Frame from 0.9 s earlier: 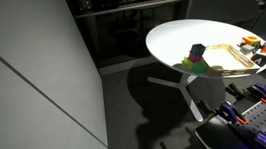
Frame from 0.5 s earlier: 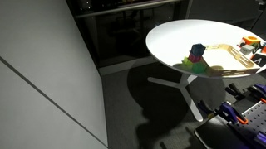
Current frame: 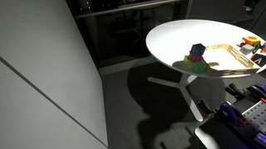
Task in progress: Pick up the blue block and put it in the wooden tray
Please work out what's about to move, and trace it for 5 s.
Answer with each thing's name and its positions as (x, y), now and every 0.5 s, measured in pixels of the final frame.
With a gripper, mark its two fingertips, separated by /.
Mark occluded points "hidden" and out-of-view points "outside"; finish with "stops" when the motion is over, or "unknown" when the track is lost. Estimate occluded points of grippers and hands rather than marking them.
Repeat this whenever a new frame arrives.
blue block: (198, 50) (198, 50) (198, 50) (198, 50) (198, 50) (198, 50) (198, 50) (198, 50) (198, 50) (198, 50) (205, 51)
black robot gripper: (248, 15)/(264, 8) (227, 18)/(244, 11) (209, 23)/(224, 17) (203, 32)/(219, 27) (202, 35)/(218, 31) (199, 37)/(215, 33) (194, 42)/(209, 38) (190, 46)/(203, 41) (192, 46)/(202, 43) (194, 47)/(201, 45) (199, 47)/(201, 46)

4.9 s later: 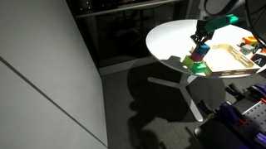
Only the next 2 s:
blue block: (202, 50) (213, 54) (215, 57) stops
black robot gripper: (197, 46)/(199, 46) (203, 49)/(204, 48) (211, 53)/(213, 53) (215, 50)/(223, 47) (219, 46)/(233, 42)

